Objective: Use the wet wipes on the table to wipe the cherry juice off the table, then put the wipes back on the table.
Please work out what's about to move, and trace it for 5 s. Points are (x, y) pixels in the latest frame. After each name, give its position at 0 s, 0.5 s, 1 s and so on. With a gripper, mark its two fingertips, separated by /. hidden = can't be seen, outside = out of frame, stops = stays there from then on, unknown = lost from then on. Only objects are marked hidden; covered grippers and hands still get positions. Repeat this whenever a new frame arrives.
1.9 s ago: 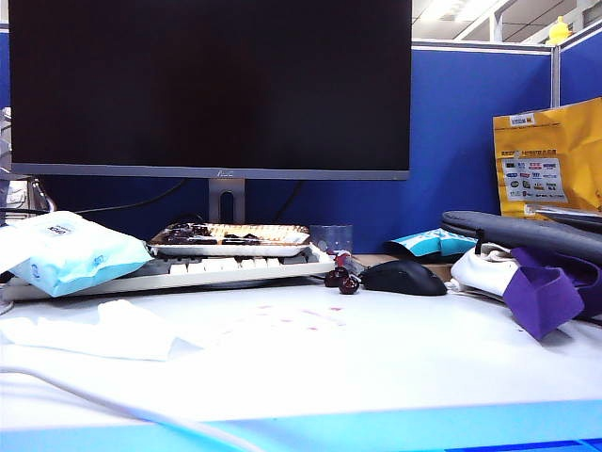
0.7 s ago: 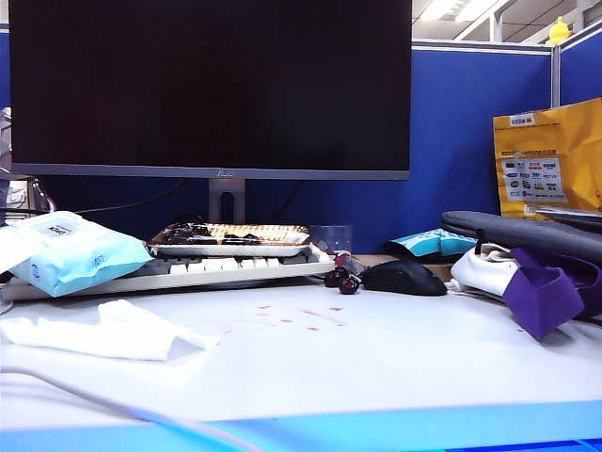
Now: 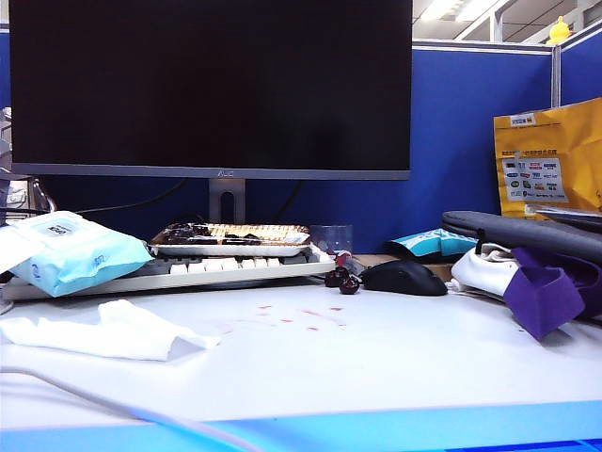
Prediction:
white wet wipe: (113, 334) (113, 334) (113, 334) (113, 334) (113, 334) (107, 335) (106, 336) (108, 337) (137, 331) (146, 329) (146, 329)
robot's right gripper: outside outside outside (149, 93)/(151, 94) (168, 263)/(171, 263) (124, 284)/(149, 284) (69, 293)/(110, 296) (104, 334)/(107, 334) (172, 335)/(185, 334) (126, 297)/(166, 297) (139, 338)/(175, 334)

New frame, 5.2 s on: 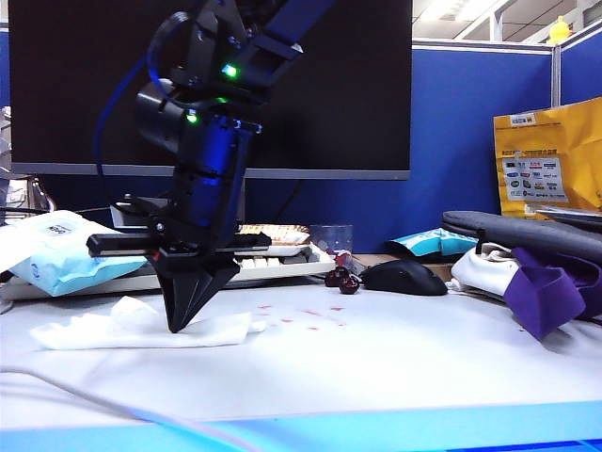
white wet wipe: (147, 329) (214, 320) (321, 307) (291, 319) (268, 312) (218, 325) (216, 322) (227, 315) (258, 299) (246, 312) (272, 305)
robot's right gripper: (175, 336)/(177, 335) (232, 324)/(234, 324) (331, 312)/(333, 312) (259, 339)/(260, 339) (344, 309)/(345, 309) (288, 318)/(289, 317) (255, 320)/(257, 320) (298, 310)/(299, 309) (238, 291)/(239, 291) (286, 309)/(287, 309) (172, 348)/(174, 348)

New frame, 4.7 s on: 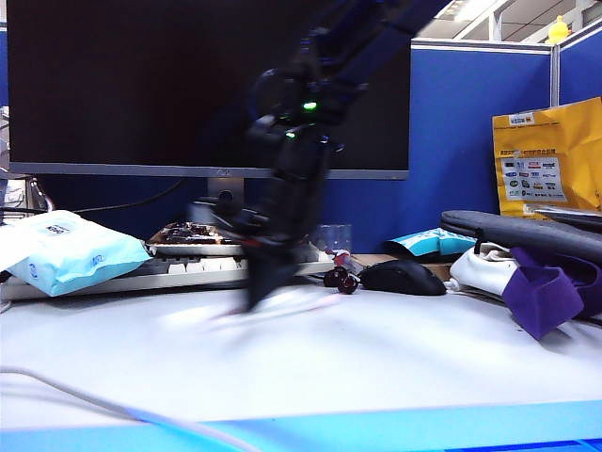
white wet wipe: (248, 311) (296, 300) (315, 295) (317, 294) (273, 305) (285, 314) (330, 323) (379, 318) (326, 326) (385, 318) (334, 331)
robot's right gripper: (254, 316)/(255, 315) (231, 326)/(233, 326) (247, 306)/(249, 307) (227, 320)/(228, 320) (213, 316)/(214, 317) (322, 317)/(323, 316) (260, 341)/(261, 342) (398, 325)/(399, 325) (271, 335)/(272, 335) (398, 329)/(400, 328) (269, 346)/(271, 347)

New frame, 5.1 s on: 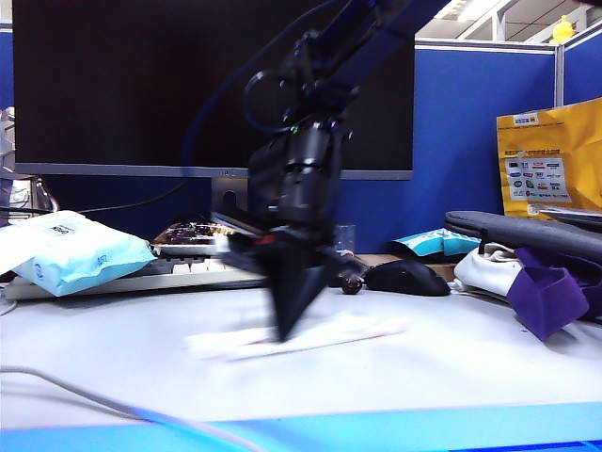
white wet wipe: (295, 338) (286, 339) (282, 332) (240, 324) (280, 306) (233, 316) (309, 313) (293, 293) (277, 293) (231, 299) (179, 307)
robot's right gripper: (281, 349)/(283, 349) (433, 326)/(434, 326) (267, 347)/(269, 348) (280, 310)/(282, 310) (256, 317)/(258, 317) (253, 309)/(255, 309) (288, 344)/(290, 344) (275, 295)/(276, 295) (250, 297)/(251, 297) (145, 296)/(146, 297) (215, 299)/(216, 298)

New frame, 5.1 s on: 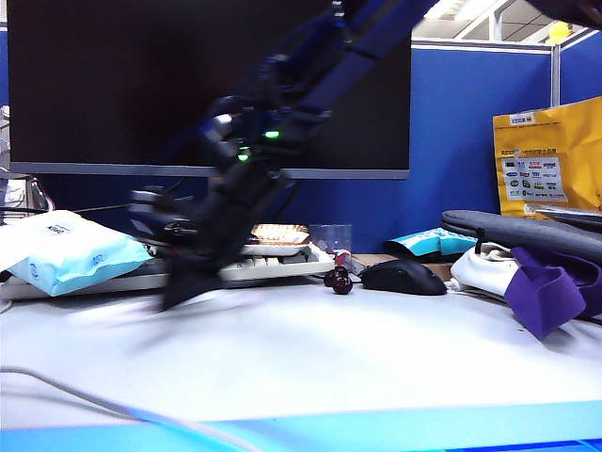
white wet wipe: (167, 310) (190, 307) (197, 307) (201, 313) (285, 310) (269, 330) (384, 311) (350, 311) (380, 293) (301, 298) (325, 298)
dark red cherry: (343, 285) (343, 285) (343, 285) (351, 285) (368, 286) (371, 286) hidden (370, 286) hidden (361, 282) (373, 281)
robot's right gripper: (159, 308)/(161, 308) (223, 305)/(225, 305) (154, 312)/(156, 313) (234, 311)/(235, 311) (237, 322)/(239, 323) (286, 340)/(288, 340) (347, 332)/(349, 332) (290, 341)/(291, 341) (366, 306)/(367, 305) (264, 300)/(266, 300) (322, 301)/(323, 301)

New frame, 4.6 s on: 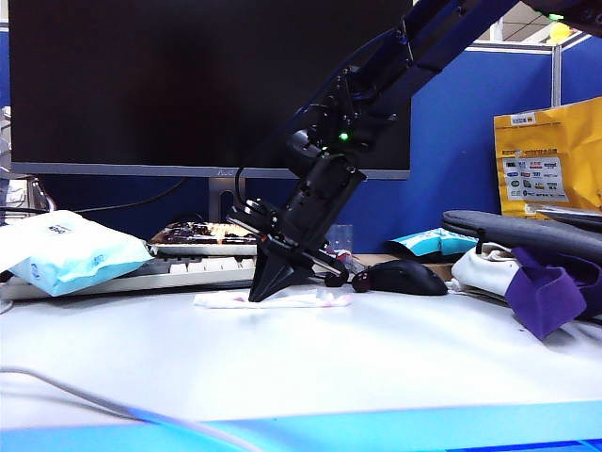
white wet wipe: (272, 300) (344, 298) (376, 303) (388, 313) (370, 310) (306, 311) stops
dark red cherry: (361, 282) (378, 281) (386, 282) stops
robot's right gripper: (254, 301)/(256, 301) (340, 302)/(342, 302) (309, 325)/(311, 326) (369, 331)/(370, 331) (369, 325)/(371, 325) (281, 316)/(284, 318) (277, 271)/(288, 276) (278, 180)/(279, 181) outside outside outside

